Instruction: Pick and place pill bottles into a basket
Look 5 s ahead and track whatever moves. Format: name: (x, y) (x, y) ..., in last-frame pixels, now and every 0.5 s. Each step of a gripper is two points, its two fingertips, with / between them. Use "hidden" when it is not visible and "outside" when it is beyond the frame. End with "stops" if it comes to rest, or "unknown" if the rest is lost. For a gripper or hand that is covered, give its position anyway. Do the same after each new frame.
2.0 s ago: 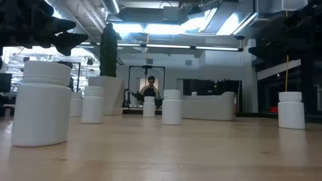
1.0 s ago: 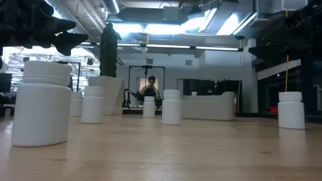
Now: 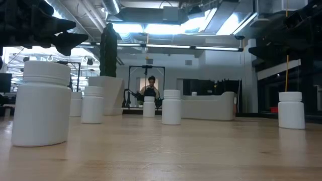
robot's left gripper: (88, 38)/(76, 26) (88, 38)/(76, 26) (88, 38)/(76, 26) (88, 38)/(77, 26) (88, 38)/(77, 26) (88, 37)/(77, 28) (88, 37)/(77, 28) (90, 42)/(87, 35) (90, 30)/(89, 28) (97, 4)/(97, 3) (113, 39)/(113, 39)
robot's right gripper: (268, 41)/(250, 53) (268, 41)/(250, 53) (268, 41)/(250, 53) (268, 40)/(250, 53) (268, 40)/(250, 52) (267, 39)/(251, 53) (266, 40)/(250, 53) (257, 42)/(250, 50) (253, 30)/(252, 30) (247, 30)/(247, 30) (263, 19)/(263, 19)

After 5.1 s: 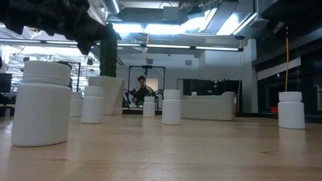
robot's left gripper: (115, 34)/(115, 34) (118, 24)/(118, 23) (118, 25)/(118, 23) (118, 25)/(118, 23) (118, 25)/(118, 23) (118, 27)/(117, 25) (117, 30)/(116, 28) stops
robot's right gripper: (267, 18)/(267, 18) (310, 40)/(310, 40) outside outside (311, 69)/outside (299, 64)/(310, 66) (293, 85)/(304, 91) (281, 90)/(292, 96) (282, 99)/(292, 103) (278, 102)/(289, 105) (279, 103)/(290, 106)

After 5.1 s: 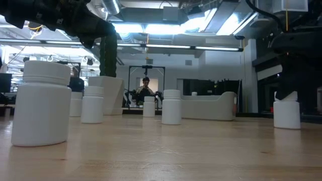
white pill bottle: (287, 110) (275, 89) (263, 68) (252, 52) (240, 54) (230, 58) (225, 72) (225, 83) (225, 93) hidden hidden
robot's left gripper: (116, 32)/(115, 30) (116, 32)/(115, 30) (116, 32)/(115, 30) (118, 34)/(118, 32) (122, 45)/(123, 43) (123, 41)/(124, 39) stops
robot's right gripper: (280, 103)/(289, 105) (280, 103)/(288, 105) (269, 69)/(273, 75) (251, 42)/(253, 47) (238, 48)/(243, 51) (226, 51)/(230, 54) (223, 68)/(227, 70) (221, 82)/(225, 83) (222, 88)/(226, 89) (222, 95)/(227, 96) (222, 99)/(227, 99)

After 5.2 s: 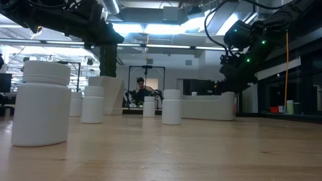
robot's left gripper: (123, 41)/(124, 40) (123, 41)/(124, 40) (123, 41)/(124, 40) (123, 41)/(124, 40) (122, 47)/(123, 47) (119, 54)/(118, 53) (117, 53)/(117, 53) (96, 39)/(96, 39) (74, 63)/(77, 62) (67, 66)/(74, 64) (68, 70)/(77, 68)
robot's right gripper: (224, 100)/(228, 100) (224, 100)/(228, 100) (223, 100)/(229, 100) (213, 81)/(217, 82) (217, 60)/(218, 61) (221, 61)/(221, 62) (224, 64)/(224, 64) (223, 61)/(223, 61) stops

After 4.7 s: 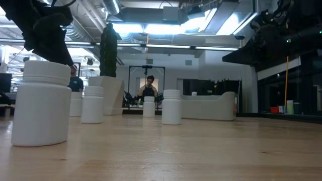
white pill bottle: (75, 105) (75, 105) (75, 105) (75, 105) (75, 105) (75, 105) (75, 105) (79, 103) (85, 100) (91, 97) (110, 83)
robot's left gripper: (66, 67)/(72, 65) (69, 74)/(79, 74) (68, 85)/(78, 88) (67, 86)/(78, 90) (73, 87)/(84, 90) (68, 94)/(78, 97) (70, 94)/(80, 97) (73, 94)/(83, 96) (74, 95)/(81, 96) (83, 94)/(89, 95) (106, 73)/(111, 73)

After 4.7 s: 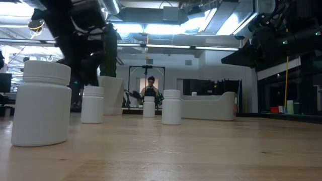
white pill bottle: (94, 96) (121, 74) (133, 66) (138, 62) (154, 65) (175, 69) (195, 72) (199, 77) (198, 90) (193, 95) (192, 98)
robot's left gripper: (92, 87)/(97, 88) (119, 66)/(122, 65) (130, 59)/(131, 56) (134, 53)/(135, 50) (150, 56)/(151, 55) (178, 59)/(180, 59) (192, 65)/(194, 66) (196, 70)/(198, 70) (195, 84)/(197, 85) (189, 86)/(192, 87) (189, 90)/(192, 91)

